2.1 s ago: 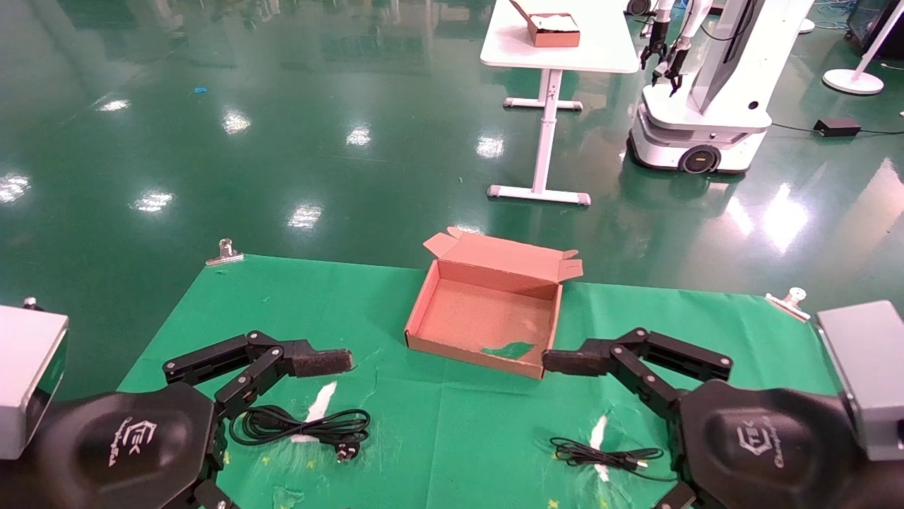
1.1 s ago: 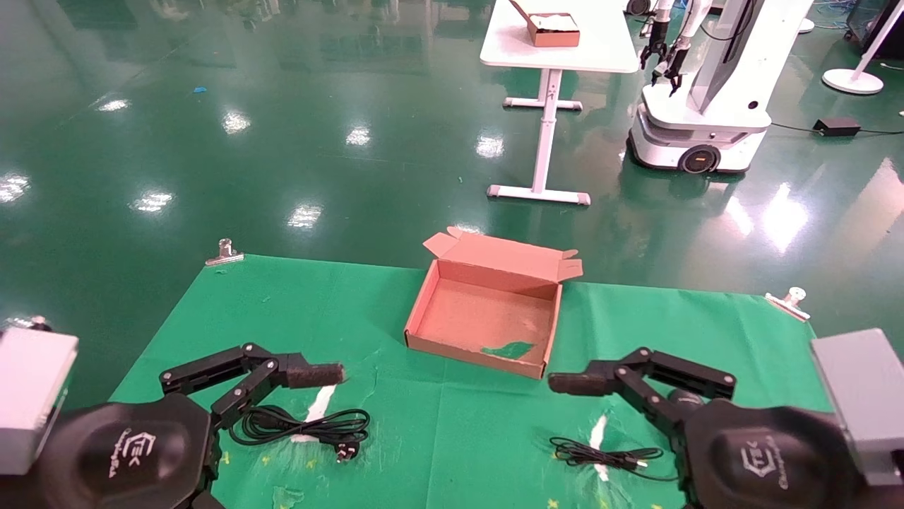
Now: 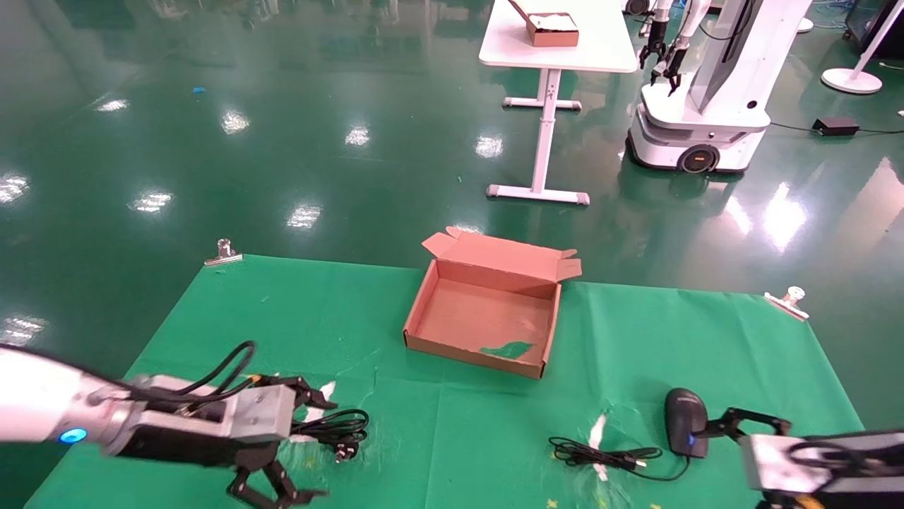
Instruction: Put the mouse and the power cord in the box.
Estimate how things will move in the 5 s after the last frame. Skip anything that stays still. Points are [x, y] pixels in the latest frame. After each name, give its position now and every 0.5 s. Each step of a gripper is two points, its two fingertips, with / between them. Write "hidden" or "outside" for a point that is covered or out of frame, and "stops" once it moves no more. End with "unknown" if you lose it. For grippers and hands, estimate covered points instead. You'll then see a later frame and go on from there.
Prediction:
black wired mouse: [686, 423] [686, 423] [686, 423] [686, 423] [686, 423] [680, 417] [645, 386] [610, 355] [520, 303] [510, 303] [511, 315]
bundled black power cord: [301, 428] [301, 428] [301, 428] [303, 427] [305, 426] [308, 409] [318, 326] [327, 243] [406, 128] [425, 153] [431, 187]
robot's left gripper: [327, 470]/[333, 404] [299, 446]/[306, 390] [294, 448]/[303, 393] [295, 448]/[304, 397] [300, 440]/[306, 404] [304, 429]/[307, 415] [307, 410]/[308, 403] [328, 284]/[327, 276] [402, 142]/[399, 134] [420, 166]/[417, 158] [423, 196]/[421, 188]
robot's right gripper: [689, 496]/[681, 427] [650, 469]/[638, 410] [635, 462]/[625, 404] [635, 462]/[626, 407] [630, 454]/[623, 412] [625, 442]/[622, 423] [622, 424]/[621, 419] [628, 295]/[628, 291] [539, 217]/[539, 213] [533, 250]/[533, 247] [527, 267]/[528, 264]

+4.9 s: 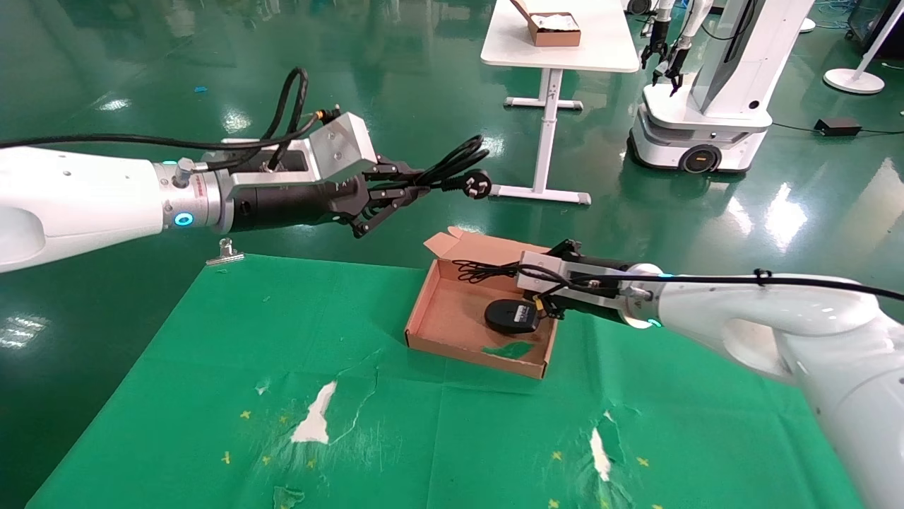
bundled black power cord: [427, 180] [449, 216] [521, 288] [517, 314] [498, 306] [482, 305] [480, 329] stops
robot's left gripper: [422, 192]/[419, 184] [452, 226]/[450, 218] [506, 292]/[505, 284] [508, 322]/[506, 315] [494, 314]/[492, 308] [475, 304]/[473, 296] [480, 314]/[474, 298] [489, 348]/[470, 313] [478, 361]/[449, 311] [434, 384]/[408, 315] [353, 484]/[348, 367]
robot's right gripper: [527, 267]/[528, 264] [552, 250]/[555, 241] [651, 162]/[657, 128] [667, 162]/[677, 105] [667, 167]/[678, 102] [667, 167]/[679, 102] [662, 169]/[675, 104] [625, 185]/[650, 121] [593, 218]/[624, 153] [567, 288]/[596, 214] [551, 447]/[563, 336]

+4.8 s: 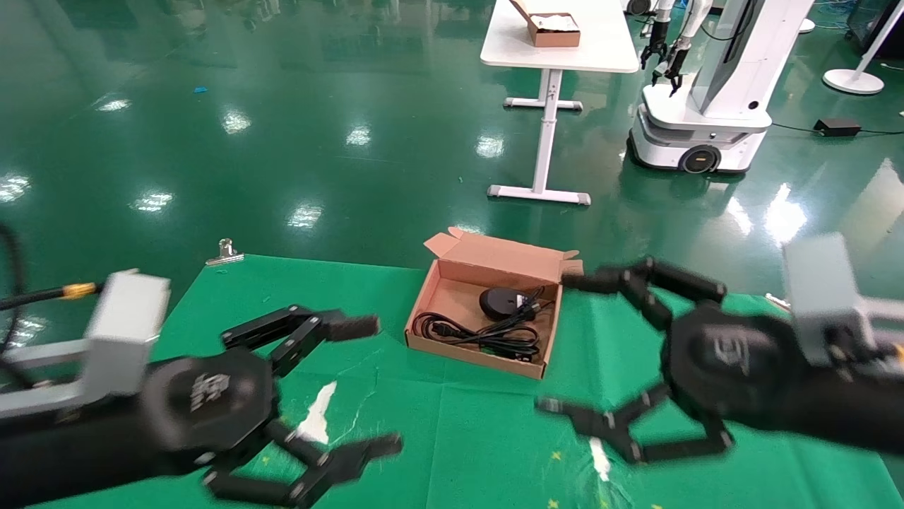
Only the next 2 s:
robot's left gripper: [388, 433]/[372, 339] outside/[331, 392] outside/[336, 385] [339, 508]/[338, 381] [340, 507]/[339, 380]
robot's right gripper: [555, 371]/[575, 280] outside/[555, 386] [552, 499]/[557, 372] [551, 488]/[558, 366] [551, 485]/[559, 364]

